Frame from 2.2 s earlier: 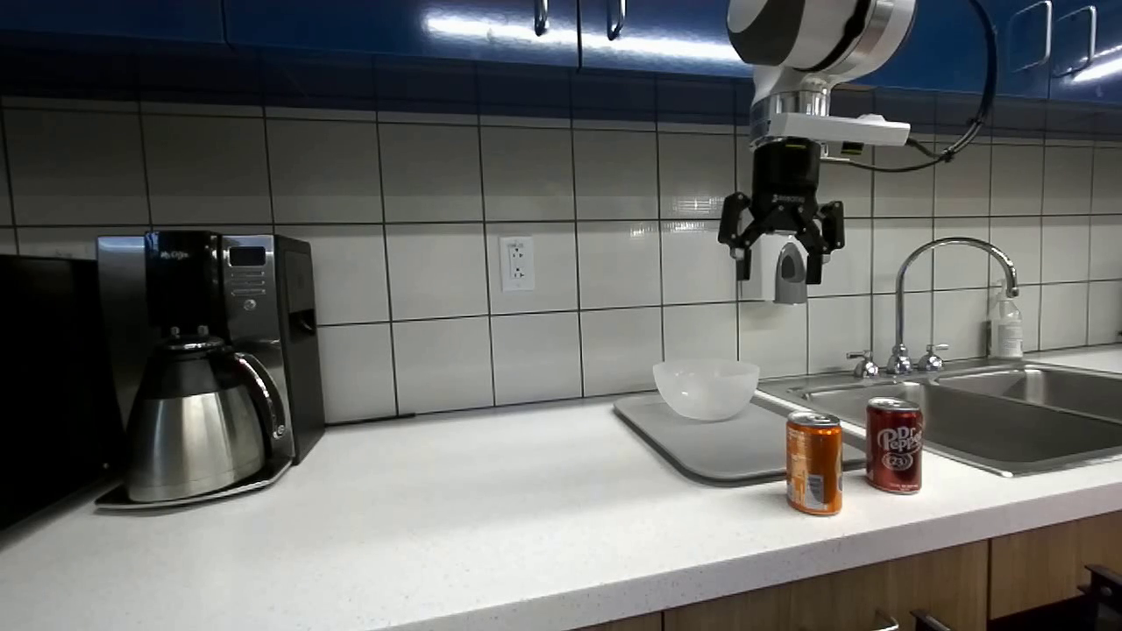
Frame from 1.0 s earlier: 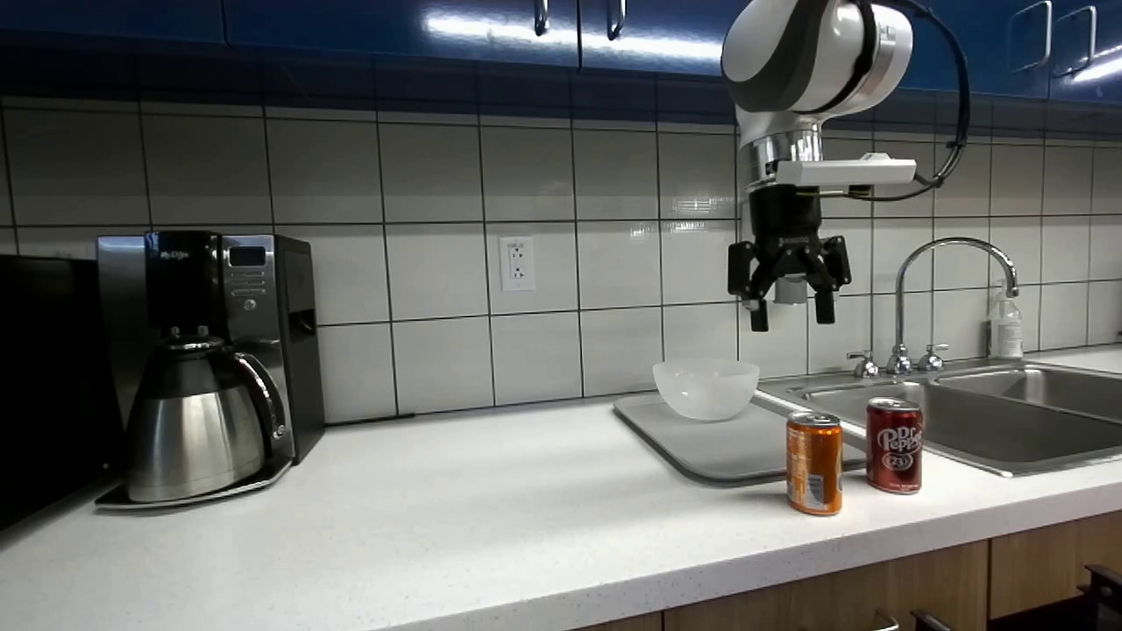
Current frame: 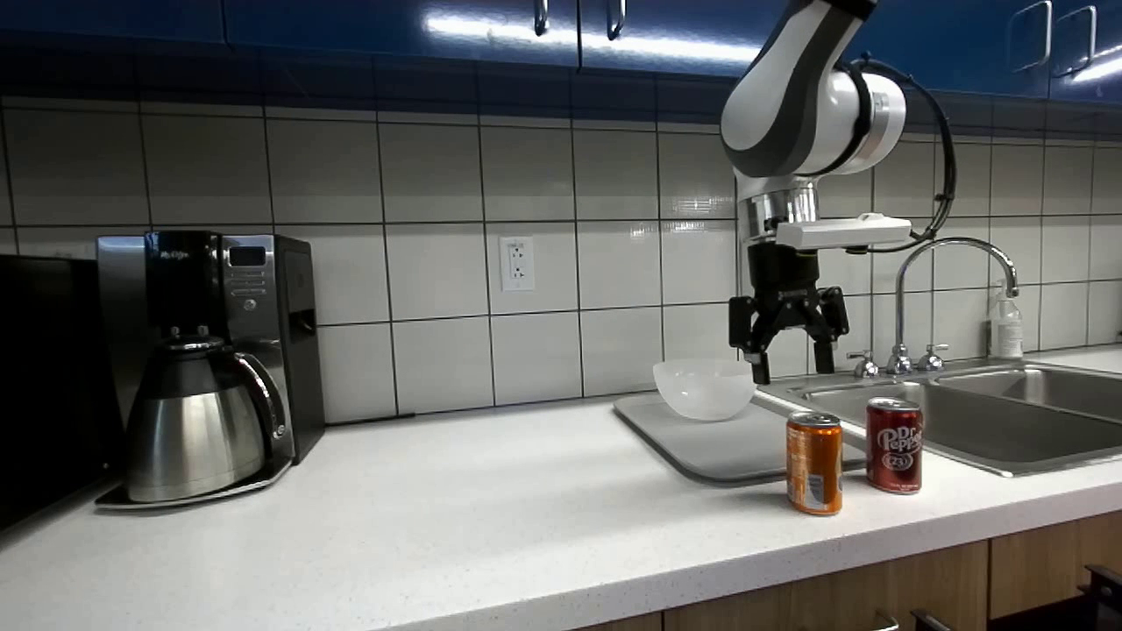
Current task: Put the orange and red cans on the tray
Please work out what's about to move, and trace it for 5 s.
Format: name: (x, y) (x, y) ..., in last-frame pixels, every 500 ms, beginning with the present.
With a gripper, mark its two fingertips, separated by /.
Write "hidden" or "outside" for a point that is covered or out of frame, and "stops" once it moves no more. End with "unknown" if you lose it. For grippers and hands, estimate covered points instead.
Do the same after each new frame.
orange soda can: (813, 464) (813, 464) (813, 464) (813, 464) (813, 464) (813, 464) (811, 464) (804, 460) (795, 456) (782, 441) (769, 419)
gripper: (821, 372)/(766, 383) (825, 393)/(773, 407) (830, 413)/(780, 428) (839, 424)/(792, 442) (851, 435)/(805, 454) (855, 438)/(808, 457) (846, 449)/(813, 463) (841, 450)/(812, 463) (827, 443)/(798, 455) (813, 433)/(785, 445) (795, 407)/(767, 418)

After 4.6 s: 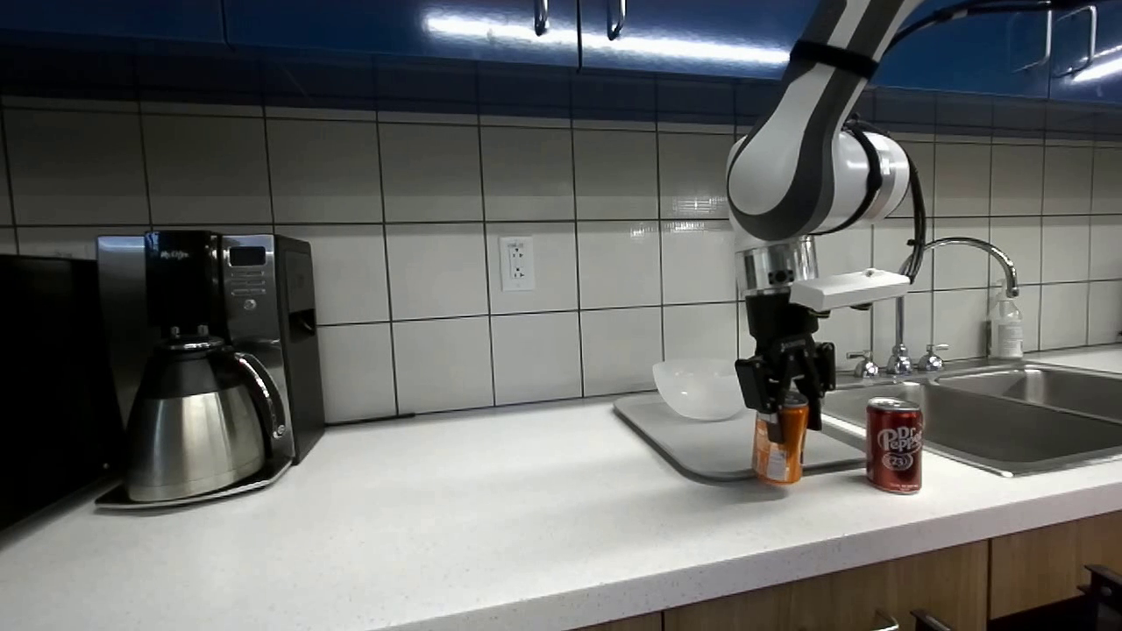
orange soda can: (780, 438) (766, 414) (760, 403) (756, 410) (752, 422) stops
gripper: (809, 428)/(781, 440) (793, 403)/(764, 414) (789, 395)/(761, 405) (784, 401)/(757, 411) (779, 415)/(753, 425) (778, 413)/(743, 426) (775, 404)/(736, 418) (769, 393)/(730, 406) (766, 373)/(727, 385) (788, 360)/(746, 371) (827, 354)/(779, 366)

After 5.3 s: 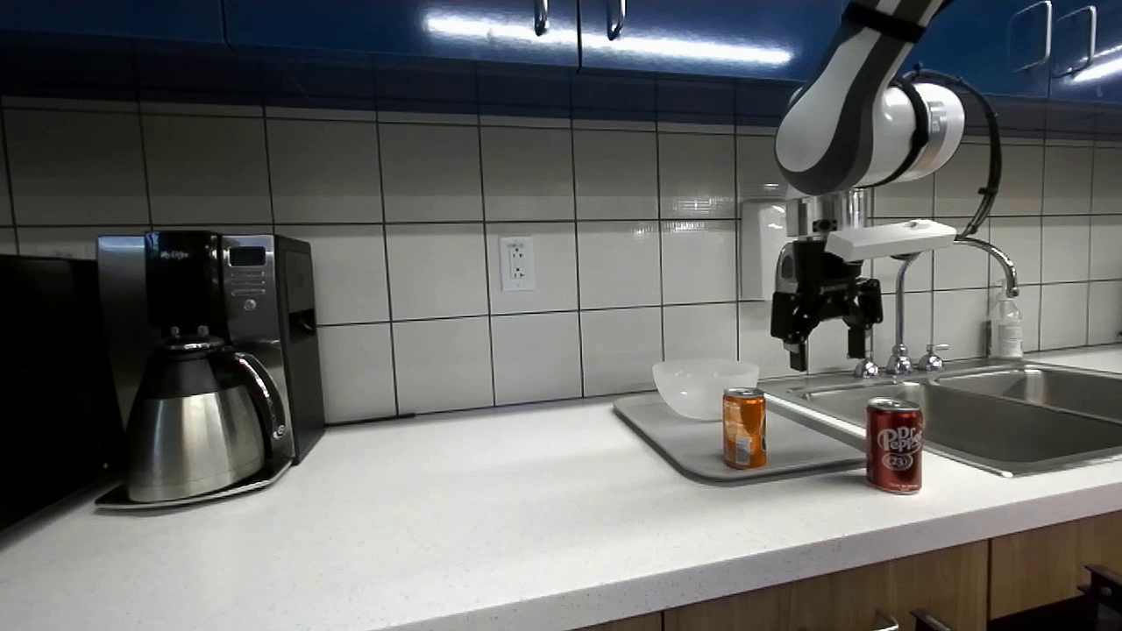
gripper: (853, 356)/(802, 369) (887, 362)/(834, 376) (904, 368)/(849, 383) (913, 379)/(857, 394) (923, 392)/(866, 408) (932, 402)/(875, 419) (927, 416)/(870, 433) (913, 427)/(857, 443) stops

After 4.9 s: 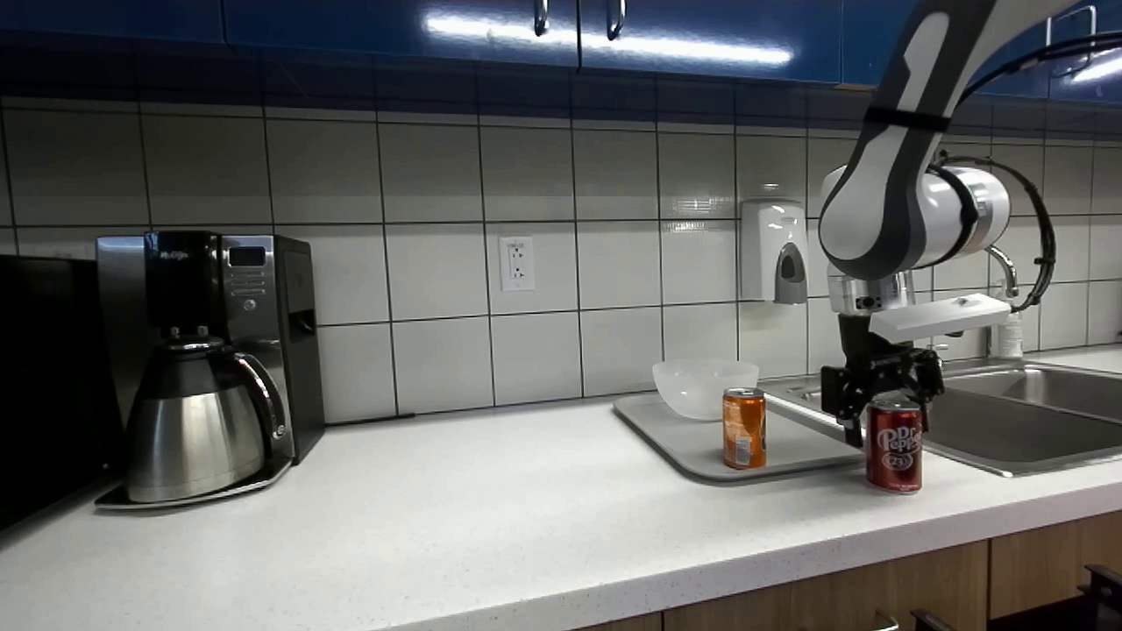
red Dr Pepper can: (894, 445) (894, 445) (894, 445) (896, 440) (884, 415) (872, 402) (850, 391) (838, 400) (825, 409) (817, 415) (816, 415)
gripper: (914, 429)/(859, 445) (916, 427)/(860, 443) (911, 432)/(872, 443) (912, 429)/(874, 440) (899, 405)/(862, 415) (889, 391)/(852, 400) (867, 381)/(832, 389) (843, 392)/(811, 399) (835, 403)/(803, 411) (834, 401)/(796, 410) (834, 393)/(789, 404)

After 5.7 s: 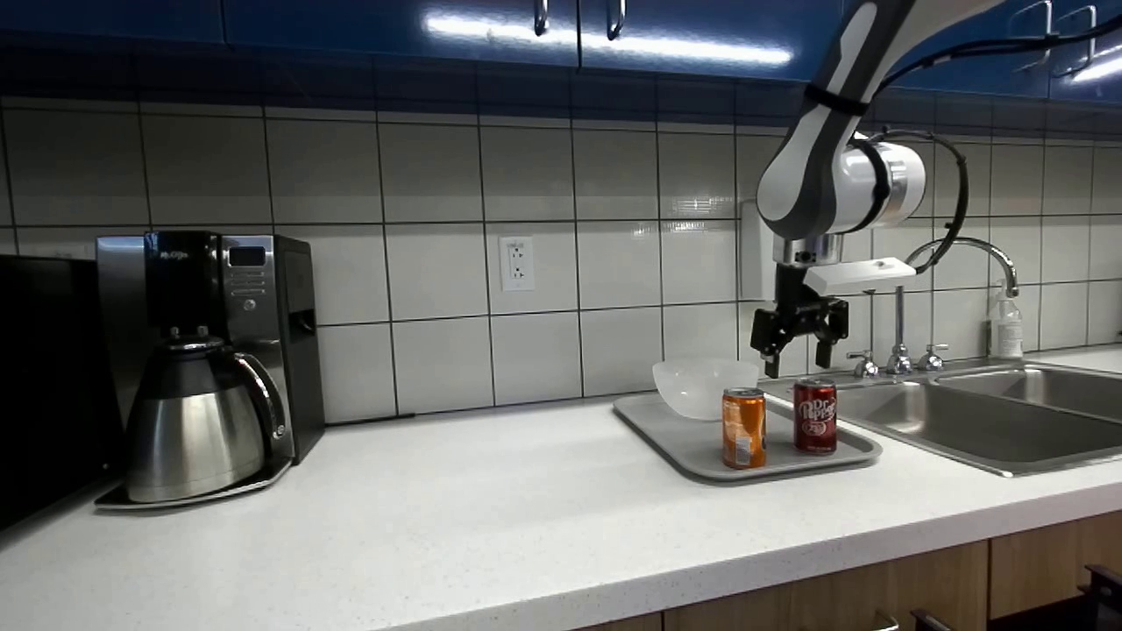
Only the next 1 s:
gripper: (819, 366)/(775, 377) (814, 340)/(768, 351) (818, 311)/(767, 324)

